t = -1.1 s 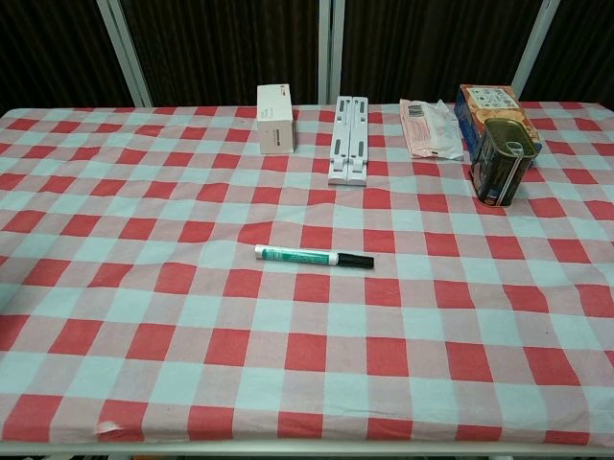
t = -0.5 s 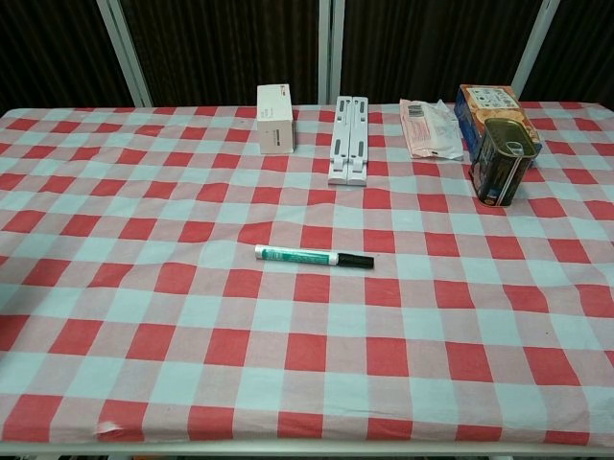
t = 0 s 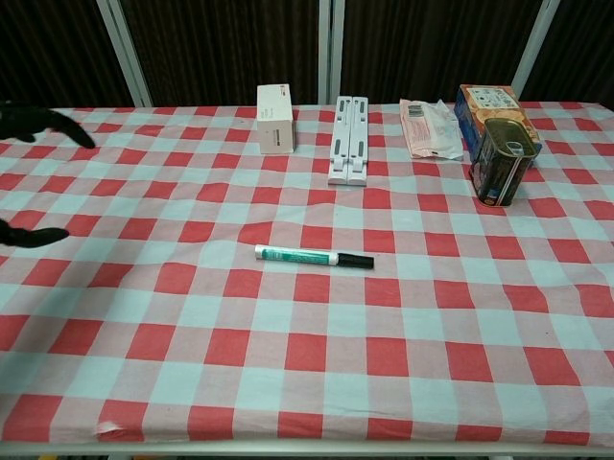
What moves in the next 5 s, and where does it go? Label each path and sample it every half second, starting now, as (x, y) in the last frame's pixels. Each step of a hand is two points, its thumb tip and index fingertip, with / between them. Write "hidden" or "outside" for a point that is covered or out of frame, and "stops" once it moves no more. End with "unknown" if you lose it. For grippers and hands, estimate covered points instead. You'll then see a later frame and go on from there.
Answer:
green and white marker: (304, 256) (304, 256) (304, 256) (304, 256) (304, 256) (306, 254) (316, 243) (337, 218) (346, 206) stops
black marker cap: (356, 261) (356, 261) (356, 261) (356, 261) (356, 260) (357, 257) (369, 241) (393, 213) (403, 202) (405, 200) (409, 201)
left robot hand: (67, 233)/(93, 147) (220, 221)/(239, 172) (267, 268)/(282, 232) (278, 268)/(291, 238) (276, 266)/(287, 242) (276, 262)/(282, 246) (286, 256)/(290, 238) (305, 232)/(308, 213) (313, 220)/(316, 201) stops
right robot hand: outside outside outside outside outside outside outside (584, 204)/(572, 140) (469, 211)/(453, 168) (415, 216)/(403, 185) (401, 216)/(394, 192)

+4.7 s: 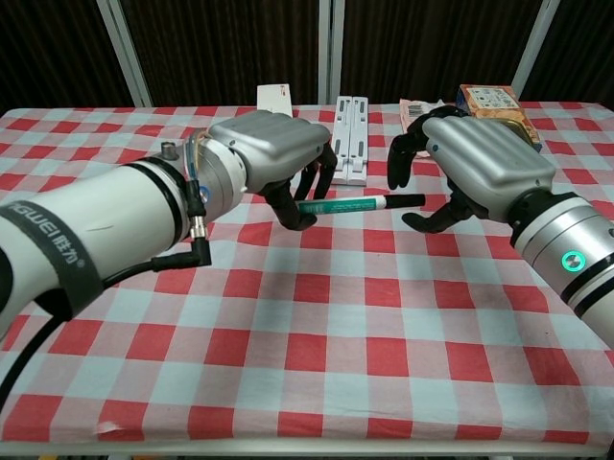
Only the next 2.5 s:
green and white marker: (347, 205) (352, 205) (333, 207) (302, 218) (270, 247) (266, 269)
black marker cap: (405, 200) (412, 201) (430, 200) (451, 214) (465, 235) (467, 233)
left robot hand: (315, 219)/(319, 199) (319, 220)/(322, 199) (302, 223)/(306, 202) (272, 233)/(277, 212) (228, 235)/(238, 203) (207, 218)/(223, 172)
right robot hand: (404, 218)/(392, 188) (399, 215)/(394, 195) (417, 212)/(425, 196) (437, 224)/(450, 210) (464, 250)/(460, 209) (482, 256)/(459, 177)

